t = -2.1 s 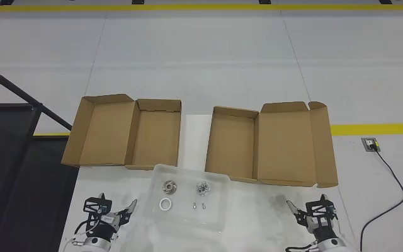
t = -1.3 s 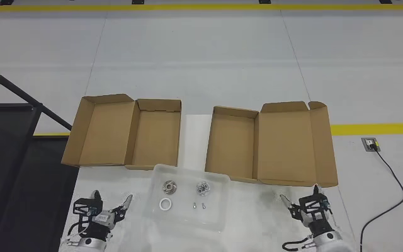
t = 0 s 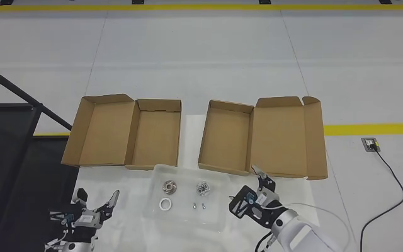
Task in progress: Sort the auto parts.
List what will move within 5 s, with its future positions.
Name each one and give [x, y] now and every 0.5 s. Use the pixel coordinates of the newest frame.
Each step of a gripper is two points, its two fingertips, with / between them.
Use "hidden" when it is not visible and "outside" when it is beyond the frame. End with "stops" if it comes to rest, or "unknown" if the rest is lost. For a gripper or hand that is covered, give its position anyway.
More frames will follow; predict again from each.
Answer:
round silver hub: [203, 188] [203, 188] hidden hidden hidden hidden hidden [199, 162] [205, 139] [209, 131] hidden
robot's left gripper: [79, 190]/[121, 192] [74, 183]/[119, 185] [75, 184]/[119, 187] [72, 185]/[117, 185] stops
robot's right gripper: [230, 197]/[259, 162] [200, 217]/[208, 174] [195, 221]/[200, 178] [194, 216]/[204, 176] [195, 209]/[207, 177] [196, 206]/[209, 176] [198, 192]/[204, 179] [195, 168]/[203, 153] [198, 147]/[206, 132] [202, 131]/[213, 120] [215, 130]/[226, 123]

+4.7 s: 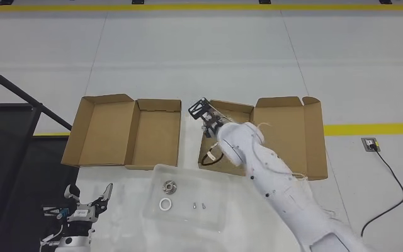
round silver hub: [212, 124] hidden hidden hidden hidden hidden [219, 139] stops
robot's right gripper: [206, 125]/[217, 117] [215, 134]/[226, 127] [215, 138]/[226, 132] [213, 139]/[228, 131] [205, 138]/[233, 124] [192, 128]/[219, 111] [193, 162]/[223, 136] [195, 191]/[221, 158] [190, 204]/[219, 174] [191, 207]/[219, 186] [199, 207]/[214, 198]

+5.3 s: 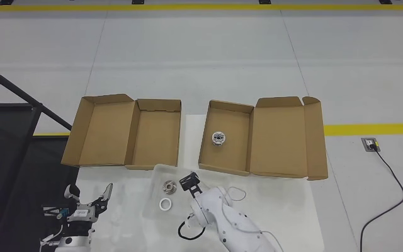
robot's right gripper: [199, 208]/[212, 200] [200, 207]/[211, 202] [203, 201]/[204, 201] [198, 168]/[198, 168] [206, 145]/[206, 145] [206, 147]/[207, 147] [217, 153]/[218, 152] [220, 157]/[220, 156] [215, 157]/[223, 154] [203, 151]/[211, 147] [191, 187]/[200, 174]

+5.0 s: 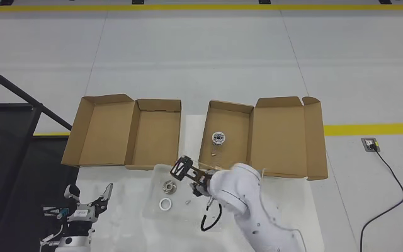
robot's right gripper: [191, 187]/[200, 174] [184, 210]/[188, 197] [186, 208]/[190, 197] [188, 205]/[191, 196] [179, 189]/[180, 189] [189, 155]/[189, 155] [212, 148]/[212, 148] [220, 146]/[220, 146] [228, 153]/[228, 153] [225, 156]/[232, 153] [221, 146]/[229, 143]

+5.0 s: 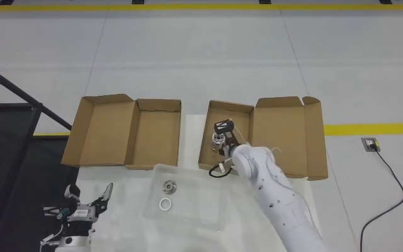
robot's left gripper: [71, 186]/[115, 185] [96, 162]/[136, 188] [141, 163]/[156, 206] [149, 168]/[158, 211] [177, 165]/[167, 203] [188, 166]/[173, 200] [183, 178]/[166, 208] [171, 185]/[157, 211] [170, 178]/[160, 200] [171, 180]/[165, 196] [173, 181]/[167, 196]
robot's right gripper: [221, 146]/[229, 143] [208, 156]/[216, 149] [200, 195]/[215, 166] [199, 204]/[222, 161] stops

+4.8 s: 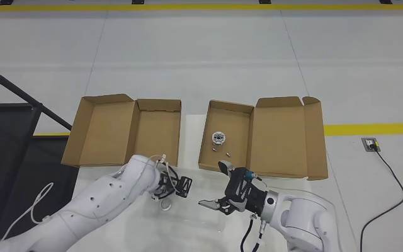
metal impeller: [169, 187] [172, 184] [174, 181] [158, 156] [142, 144] [132, 147] [132, 143] [138, 142] [146, 143] [149, 146] [150, 147]
robot's left gripper: [173, 180]/[166, 196] [172, 183]/[168, 195] [178, 178]/[176, 184] [176, 159]/[175, 167] [132, 139]/[135, 147] [129, 142]/[132, 149] [131, 142]/[133, 148] [140, 138]/[142, 143] [147, 139]/[148, 144] [150, 142]/[152, 147] [144, 129]/[151, 151]

